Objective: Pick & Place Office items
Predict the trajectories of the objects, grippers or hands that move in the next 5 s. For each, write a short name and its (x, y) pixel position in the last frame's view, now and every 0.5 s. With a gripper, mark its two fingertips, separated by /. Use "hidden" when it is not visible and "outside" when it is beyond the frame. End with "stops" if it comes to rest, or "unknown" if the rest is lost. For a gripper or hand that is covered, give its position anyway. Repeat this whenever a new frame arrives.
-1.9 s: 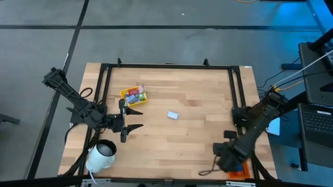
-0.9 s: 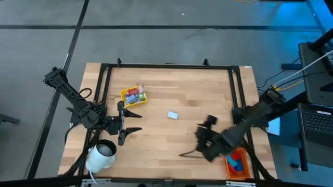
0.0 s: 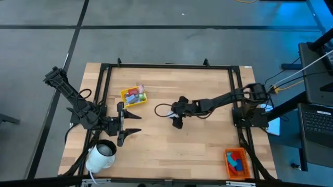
small white box: (173, 115) (173, 115) (176, 121) hidden hidden hidden (214, 160) (212, 161) hidden hidden hidden
robot's right gripper: (170, 118)/(173, 109) (171, 120)/(173, 111) (171, 121)/(172, 116) (196, 142)/(197, 136) (228, 155)/(232, 151) (232, 160)/(237, 152) (230, 160)/(234, 151) (199, 163)/(200, 152) (216, 164)/(211, 157) (214, 164)/(209, 158) (212, 158)/(210, 154)

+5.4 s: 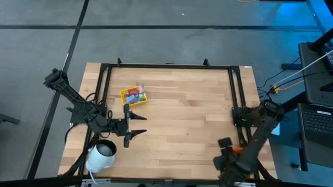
robot's left gripper: (147, 119)/(147, 130) (147, 120)/(147, 130) (147, 120)/(147, 130) (146, 117)/(147, 127) (140, 104)/(139, 114) (130, 96)/(130, 105) (131, 98)/(131, 107) stops
robot's right gripper: (224, 157)/(222, 152) (237, 167)/(236, 160) (241, 167)/(240, 159) (226, 165)/(226, 155) (202, 155)/(204, 145) (200, 157)/(202, 147) (197, 158)/(200, 148) (196, 158)/(199, 148) (166, 154)/(167, 145) (161, 130)/(160, 120) (187, 115)/(186, 106)

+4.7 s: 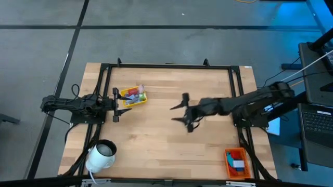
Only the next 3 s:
robot's right gripper: (170, 121)/(168, 111) (193, 115)/(192, 106) (203, 121)/(201, 112) (210, 127)/(206, 119) (214, 128)/(210, 119) (217, 126)/(212, 118) (217, 126)/(212, 118)

